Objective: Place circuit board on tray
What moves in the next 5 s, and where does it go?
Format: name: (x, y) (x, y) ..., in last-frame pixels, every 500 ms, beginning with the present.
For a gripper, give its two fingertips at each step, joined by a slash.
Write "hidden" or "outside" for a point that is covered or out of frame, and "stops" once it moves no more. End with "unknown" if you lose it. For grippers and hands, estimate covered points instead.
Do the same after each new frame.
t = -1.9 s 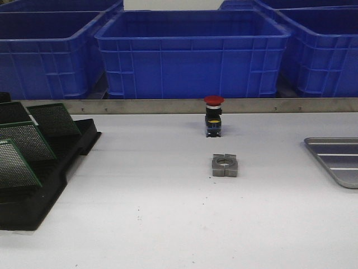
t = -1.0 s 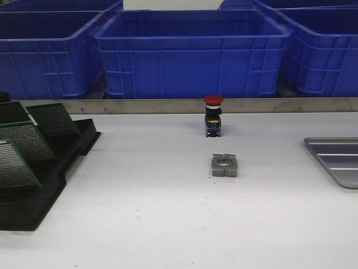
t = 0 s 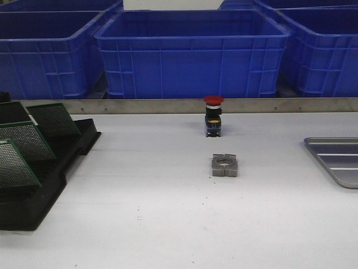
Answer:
green perforated circuit board: (7, 164) (7, 164) (7, 164) (10, 145) (73, 99) (163, 79) (190, 76) (195, 76) (195, 76) (209, 85) (225, 97)
robot's left gripper: outside outside outside outside (52, 81)/(52, 81) (160, 70)/(160, 70) (184, 66)/(184, 66) (184, 66)/(184, 66) (184, 66)/(184, 66) (184, 66)/(184, 66) (183, 63)/(186, 67)
robot's right gripper: outside outside outside outside outside outside outside outside (349, 40)/outside (212, 79)/(223, 78) (204, 90)/(204, 90)

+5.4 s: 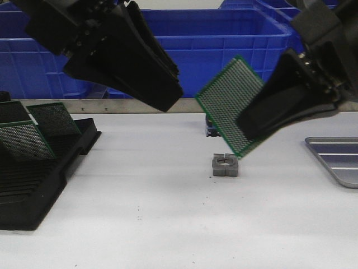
green perforated circuit board: (239, 106) (335, 110) (357, 137) (357, 161) stops
green perforated circuit board: (25, 141) (25, 141) (25, 141) (25, 141) (25, 141) (25, 141) (35, 126) (128, 90) (193, 75) (209, 68) (232, 81)
robot's left gripper: (174, 68)/(178, 79) (173, 66)/(178, 78) (173, 66)/(178, 78) (124, 72)/(125, 87) (40, 93)/(32, 113) (35, 130)/(28, 144) (39, 120)/(38, 120) (144, 62)/(144, 62) (208, 53)/(208, 53) (225, 36)/(225, 36) (218, 33)/(229, 35)
robot's right gripper: (248, 115)/(249, 115) outside outside outside outside outside outside (308, 79)/(329, 75) (230, 100)/(237, 82) (230, 87)/(230, 86) (233, 96)/(233, 96)

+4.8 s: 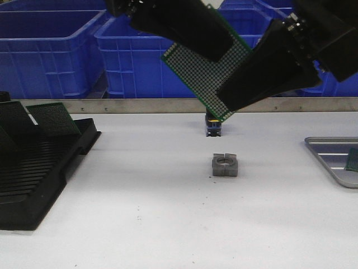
green perforated circuit board: (214, 64) (259, 106) (332, 129) (349, 150) (349, 155) (348, 157) stops
robot's left gripper: (223, 36)/(225, 36) (215, 30)/(230, 33) (215, 30)/(230, 33) (215, 30)/(230, 33) (201, 29)/(211, 30) (118, 22)/(118, 22) outside outside outside outside outside
robot's right gripper: (229, 87)/(230, 87) (272, 124)/(272, 123) (348, 147)/(348, 147) (356, 144)/outside (354, 96)/outside outside outside outside outside outside outside

